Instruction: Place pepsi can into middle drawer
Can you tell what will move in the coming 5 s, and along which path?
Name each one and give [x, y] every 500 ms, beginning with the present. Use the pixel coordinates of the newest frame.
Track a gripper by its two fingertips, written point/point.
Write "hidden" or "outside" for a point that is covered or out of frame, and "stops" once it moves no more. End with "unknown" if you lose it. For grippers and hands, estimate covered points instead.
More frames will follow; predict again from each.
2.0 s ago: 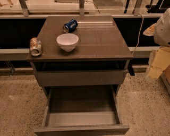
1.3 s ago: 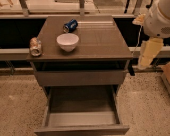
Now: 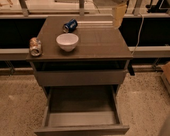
robot gripper with yellow fingers: [116, 28]/[104, 0] [100, 28]/[82, 0] [91, 30]/[70, 2] [86, 31]/[64, 7] [82, 31]/[58, 12] [80, 31]/[57, 14] [79, 32]/[56, 16] [77, 30]/[58, 19] [75, 29]/[61, 22] [74, 29]/[62, 23] [75, 30]/[64, 24]

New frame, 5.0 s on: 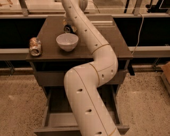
blue pepsi can: [71, 27] [74, 25] [78, 22] [89, 20] [98, 18] [97, 17] [96, 16] [95, 13] [97, 0] [102, 7] [103, 20]
robot gripper with yellow fingers: [75, 30]/[64, 24] [79, 29]/[69, 20] [83, 27]/[74, 15] [93, 25]/[85, 12] [101, 23]/[95, 8] [100, 23]/[94, 8] [98, 21]/[94, 6] [96, 16]/[93, 5] [98, 0]/[96, 0] [102, 7]/[103, 0] [102, 24]/[106, 8]

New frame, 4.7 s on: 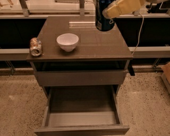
blue pepsi can: [105, 11] [103, 24] [95, 52] [92, 64] [90, 74] [89, 84] [88, 94] [88, 95] [87, 98] [86, 100] [86, 103]
robot gripper with yellow fingers: [104, 14]/[107, 0] [101, 29]/[106, 12] [95, 58]/[100, 42] [91, 70]/[97, 53] [90, 80]/[95, 65] [89, 89]/[93, 76] [88, 99]/[91, 87] [87, 99]/[91, 88] [85, 101]/[89, 91] [85, 104]/[89, 94] [86, 107]/[89, 96]

